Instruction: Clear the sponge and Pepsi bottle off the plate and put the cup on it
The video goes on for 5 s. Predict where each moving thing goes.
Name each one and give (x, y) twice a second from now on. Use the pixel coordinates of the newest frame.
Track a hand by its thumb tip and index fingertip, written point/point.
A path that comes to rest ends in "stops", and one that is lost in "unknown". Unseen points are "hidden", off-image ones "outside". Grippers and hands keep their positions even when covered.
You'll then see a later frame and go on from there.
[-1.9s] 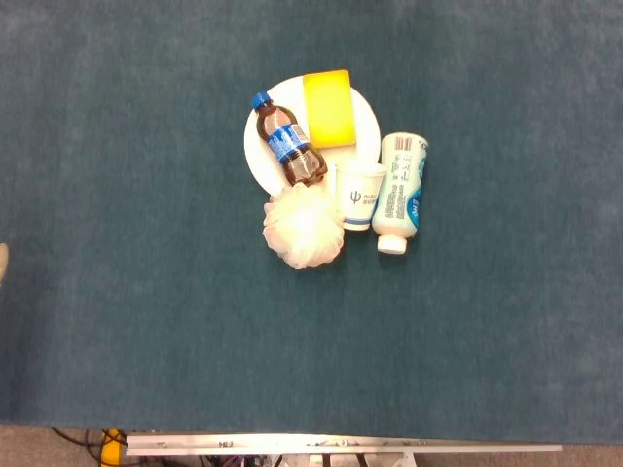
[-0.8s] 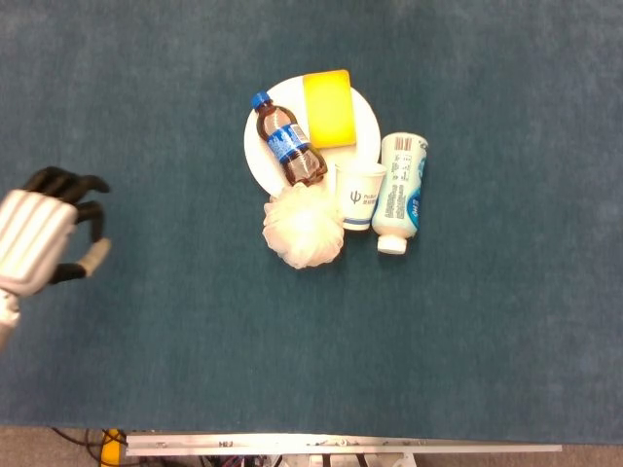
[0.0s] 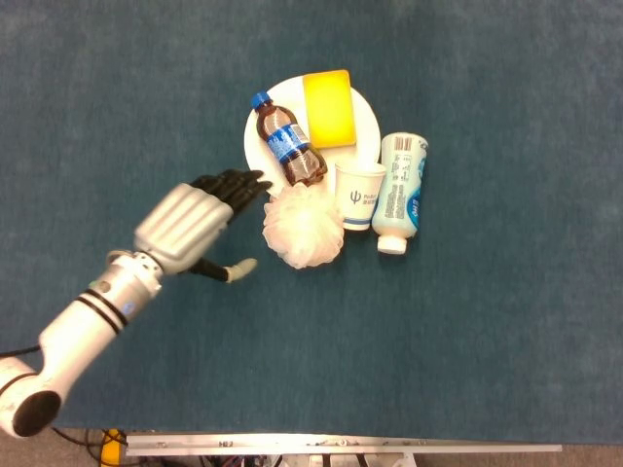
pale pink bath pouf: (304, 226) (304, 226) (307, 231) (297, 243) (230, 263) (173, 287) (166, 291) stops
left robot hand: (253, 263)/(270, 185) (278, 257)/(309, 184) (287, 252)/(309, 207) (285, 256)/(295, 231) (222, 274)/(228, 254) (164, 293)/(172, 263) (140, 287)/(159, 206) (103, 273)/(111, 185) (77, 279)/(78, 189) (58, 285)/(52, 196) (55, 289)/(47, 199)
right robot hand: outside outside outside outside outside outside outside (519, 203)/(463, 138) (480, 194)/(415, 127) (434, 182)/(368, 130) (423, 182)/(363, 138)

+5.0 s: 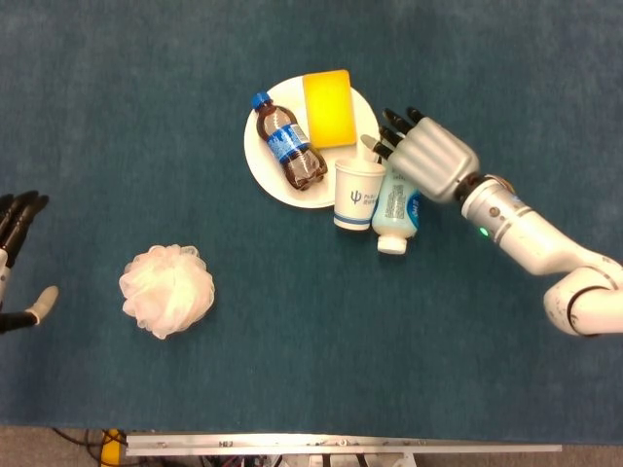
white and light blue bottle: (399, 192) (405, 210) (425, 225) (455, 263) (467, 291) (472, 290) stops
white paper cup: (357, 195) (364, 196) (380, 202) (391, 210) stops
left robot hand: (55, 289)/(47, 199) (64, 293)/(59, 203) (65, 293)/(61, 204) (72, 293)/(70, 205) (74, 293)/(73, 204) (78, 283)/(80, 195) (108, 260)/(125, 177) (172, 225)/(212, 153) (218, 192)/(266, 129) (240, 177)/(287, 118) (251, 172)/(296, 117)
right robot hand: (422, 182)/(363, 138) (435, 189)/(393, 157) (458, 201)/(418, 171) (491, 237)/(448, 206) (504, 264)/(458, 232) (507, 262)/(458, 218) (526, 258)/(477, 202) (568, 258)/(526, 193) (593, 257)/(556, 188) (603, 257)/(570, 185) (610, 256)/(579, 184)

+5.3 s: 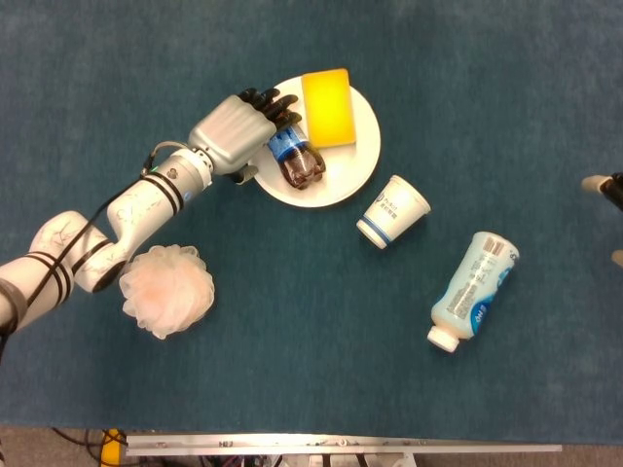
Pepsi bottle: (288, 143) (268, 155) (266, 166) (254, 177) (243, 213) (269, 255) (315, 292) (331, 292) stops
yellow and green sponge: (328, 108) (317, 110) (313, 116) (308, 120) stops
left robot hand: (256, 169)/(300, 118) (253, 175)/(288, 134) (254, 184)/(283, 145) (242, 195)/(268, 156) (230, 232)/(256, 191) (254, 272)/(282, 233) (300, 306)/(329, 269) (310, 305)/(348, 256) (289, 283)/(333, 222) (225, 246)/(258, 173) (180, 237)/(210, 160)
right robot hand: (614, 256)/(584, 183) (614, 256)/(585, 184) (613, 257)/(584, 185) (606, 256)/(575, 183) (592, 254)/(558, 183) (591, 252)/(557, 183) (600, 251)/(567, 181) (603, 248)/(572, 177) (601, 241)/(571, 170) (587, 225)/(555, 154) (559, 210)/(523, 140)

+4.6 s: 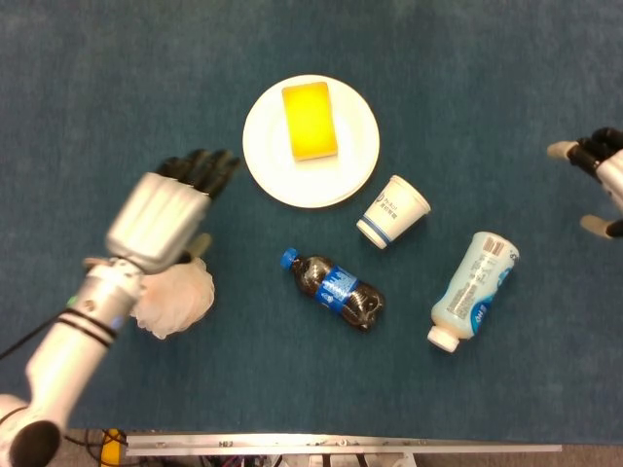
yellow and green sponge: (310, 121) (310, 121) (310, 121) (310, 121) (310, 121) (310, 121) (309, 120) (293, 125) (275, 135) (254, 147) (215, 167)
left robot hand: (208, 237)/(238, 161) (173, 236)/(202, 160) (225, 195)/(264, 125) (253, 169)/(295, 104) (282, 166)/(330, 107) (292, 165)/(343, 113) (292, 165)/(339, 118) (291, 166)/(326, 130) (285, 173)/(311, 144) (266, 182)/(285, 157) (201, 207)/(217, 181)
right robot hand: (583, 221)/(550, 150) (553, 207)/(516, 137) (595, 230)/(564, 155) (604, 241)/(576, 166) (609, 241)/(584, 166) (613, 240)/(588, 165) (615, 239)/(591, 164) (615, 241)/(591, 165) (611, 245)/(586, 169) (604, 248)/(577, 173) (593, 250)/(563, 176)

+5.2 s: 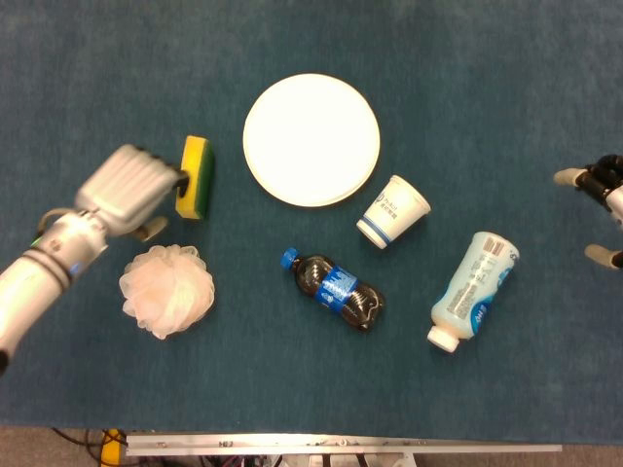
yellow and green sponge: (196, 177) (196, 177) (196, 177) (195, 177) (192, 178) (165, 198) (136, 227) (126, 239) stops
left robot hand: (165, 222)/(181, 194) (152, 209)/(182, 128) (217, 202)/(215, 126) (223, 199)/(226, 125) (199, 203)/(218, 127) (181, 210)/(193, 165) (150, 239)/(165, 197) (136, 255)/(159, 191) (134, 231)/(162, 148) (120, 201)/(137, 112) (70, 206)/(71, 113)
right robot hand: (588, 250)/(557, 177) (590, 254)/(559, 181) (597, 253)/(568, 179) (602, 254)/(574, 179) (604, 253)/(577, 178) (603, 254)/(577, 179) (598, 257)/(570, 182) (598, 257)/(569, 182) (598, 245)/(568, 173) (566, 230)/(526, 160) (508, 222)/(447, 151)

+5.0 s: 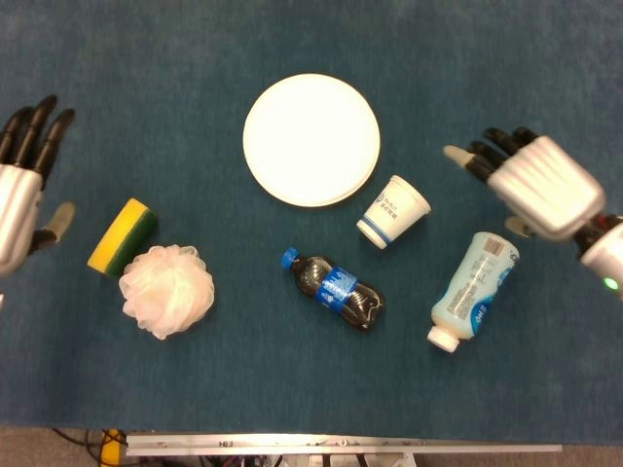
white paper cup: (393, 211) (393, 211) (393, 211) (390, 209) (377, 176) (363, 157) (355, 147) (346, 128) (341, 111) (341, 111) (344, 117)
left robot hand: (70, 206)/(71, 113) (36, 220)/(29, 125) (26, 227)/(17, 132) (30, 229)/(20, 134) (35, 231)/(25, 137) (34, 233)/(25, 140) (27, 236)/(17, 141) (23, 236)/(12, 141) (24, 233)/(13, 137) (37, 233)/(29, 139) (40, 234)/(33, 140)
right robot hand: (508, 222)/(447, 151) (455, 216)/(386, 153) (421, 214)/(356, 166) (414, 208)/(367, 172) (403, 177)/(364, 135) (388, 160)/(352, 114) (381, 150)/(346, 103) (370, 133)/(336, 89) (370, 119)/(330, 50) (394, 138)/(349, 69) (417, 187)/(357, 120)

